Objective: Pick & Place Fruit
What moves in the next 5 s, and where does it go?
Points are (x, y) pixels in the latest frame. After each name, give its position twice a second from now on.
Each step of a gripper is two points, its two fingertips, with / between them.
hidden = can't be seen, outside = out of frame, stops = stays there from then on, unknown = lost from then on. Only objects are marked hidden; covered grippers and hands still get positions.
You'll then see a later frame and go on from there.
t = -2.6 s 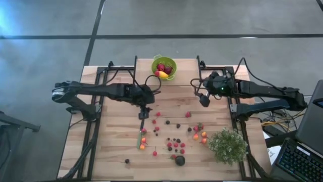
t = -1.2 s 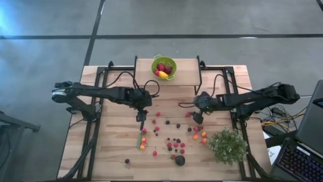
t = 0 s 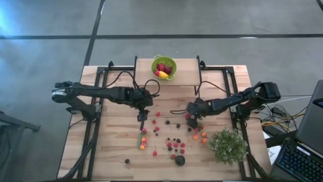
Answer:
robot's right gripper: (186, 119)/(190, 110) (186, 118)/(189, 110) (186, 117)/(189, 111) (187, 116)/(188, 112) (179, 114)/(179, 109) (176, 99)/(176, 96) (190, 109)/(190, 107) (191, 121)/(191, 116) (185, 123)/(185, 117) (182, 125)/(181, 119) (179, 127)/(179, 121)

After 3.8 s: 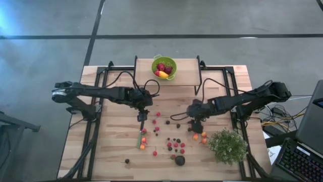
robot's right gripper: (187, 123)/(188, 117) (182, 124)/(182, 118) (180, 125)/(180, 119) (179, 129)/(178, 122) (178, 131)/(177, 124) (177, 130)/(176, 124) (178, 128)/(177, 125) (178, 128)/(178, 126) (181, 130)/(180, 126) (180, 129)/(180, 126) (177, 130)/(177, 127)

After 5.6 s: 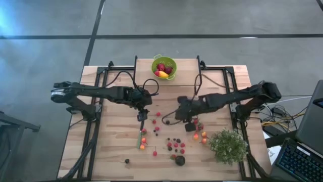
robot's left gripper: (151, 104)/(152, 111) (151, 104)/(152, 111) (151, 104)/(152, 111) (151, 104)/(152, 111) (151, 104)/(152, 111) (151, 104)/(152, 111) (150, 104)/(151, 111) (146, 100)/(147, 108) (137, 97)/(138, 105) (133, 95)/(134, 104) (130, 95)/(130, 103)
robot's right gripper: (176, 118)/(175, 115) (174, 99)/(174, 96) (170, 77)/(171, 74) (168, 71)/(169, 68) (168, 70)/(170, 64) (171, 77)/(172, 71) (177, 91)/(177, 87) (180, 99)/(180, 98) (186, 102)/(186, 101) (188, 103)/(188, 103) (190, 106)/(190, 106)

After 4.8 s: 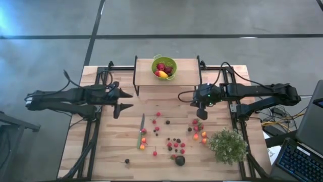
robot's left gripper: (131, 96)/(132, 104) (128, 94)/(128, 102) (127, 95)/(127, 104) (122, 95)/(122, 104) (117, 95)/(116, 104) stops
robot's right gripper: (190, 105)/(190, 105) (191, 107)/(191, 107) (191, 110)/(191, 110) (192, 117)/(192, 115) (196, 121)/(197, 116) (199, 122)/(201, 116) (196, 122)/(198, 115) (194, 123)/(196, 115) (195, 124)/(197, 117) stops

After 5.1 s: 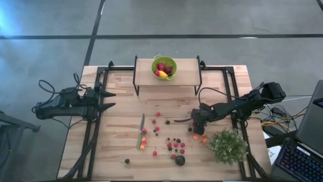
robot's right gripper: (193, 123)/(194, 118) (193, 123)/(194, 119) (193, 123)/(194, 119) (190, 122)/(190, 119) (188, 122)/(189, 119) (197, 122)/(199, 117) (198, 123)/(201, 117) (203, 121)/(206, 115) (204, 122)/(207, 116) (203, 122)/(206, 117) (202, 121)/(204, 118)

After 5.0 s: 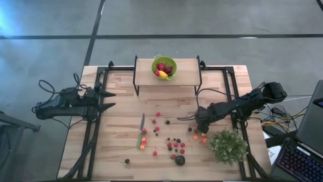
red strawberry: hidden hidden hidden hidden hidden (176, 73) (174, 72) (172, 70) (169, 69) stops
robot's right gripper: (202, 121)/(204, 118) (193, 121)/(194, 118) (183, 120)/(184, 116) (172, 105)/(173, 100) (171, 88)/(171, 83) (173, 77)/(174, 72) (170, 71)/(171, 67) (167, 70)/(169, 66) (169, 69)/(171, 65) stops

